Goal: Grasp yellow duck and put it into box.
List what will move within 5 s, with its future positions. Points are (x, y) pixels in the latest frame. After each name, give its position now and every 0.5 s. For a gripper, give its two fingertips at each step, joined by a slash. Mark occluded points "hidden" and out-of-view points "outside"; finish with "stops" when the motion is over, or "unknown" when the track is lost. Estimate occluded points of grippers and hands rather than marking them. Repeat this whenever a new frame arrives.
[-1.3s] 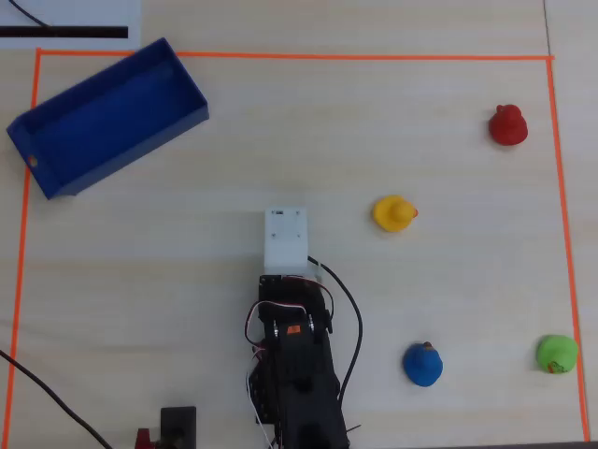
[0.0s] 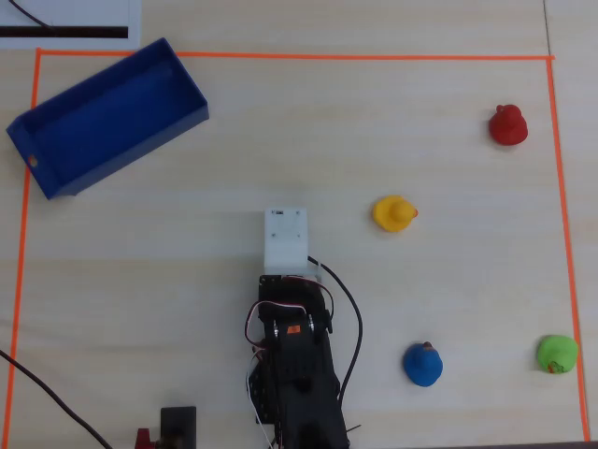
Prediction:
gripper: (284, 277)/(284, 277) (284, 277)/(284, 277) (284, 277)/(284, 277) (284, 277)/(284, 277) (285, 261)/(285, 261) (364, 162)/(364, 162) (428, 212)/(415, 198) (411, 211)/(390, 191) (425, 205)/(406, 184) (431, 209)/(413, 189) (410, 229)/(390, 212)

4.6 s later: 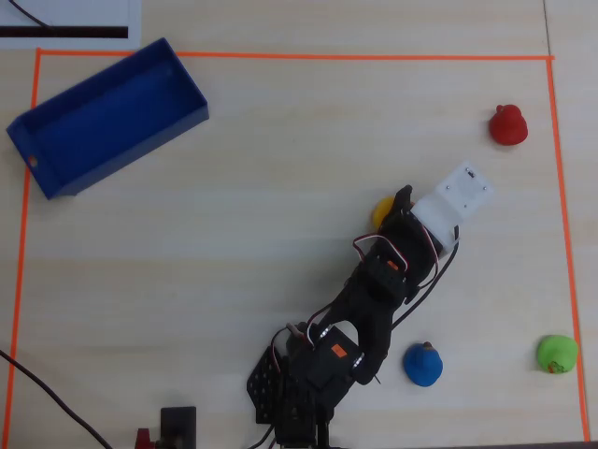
yellow rubber duck: (394, 213) hidden hidden hidden hidden (142, 115) (136, 109) (109, 114) (93, 118) stops
gripper: (433, 211)/(415, 191) (408, 228)/(390, 215) (413, 201)/(410, 198) (295, 257)/(290, 256) (188, 203)/(183, 204) (144, 104)/(138, 105) (136, 104)/(126, 105) (89, 42)/(66, 46) (239, 73)/(239, 73) (288, 273)/(288, 273) (284, 278)/(284, 278)

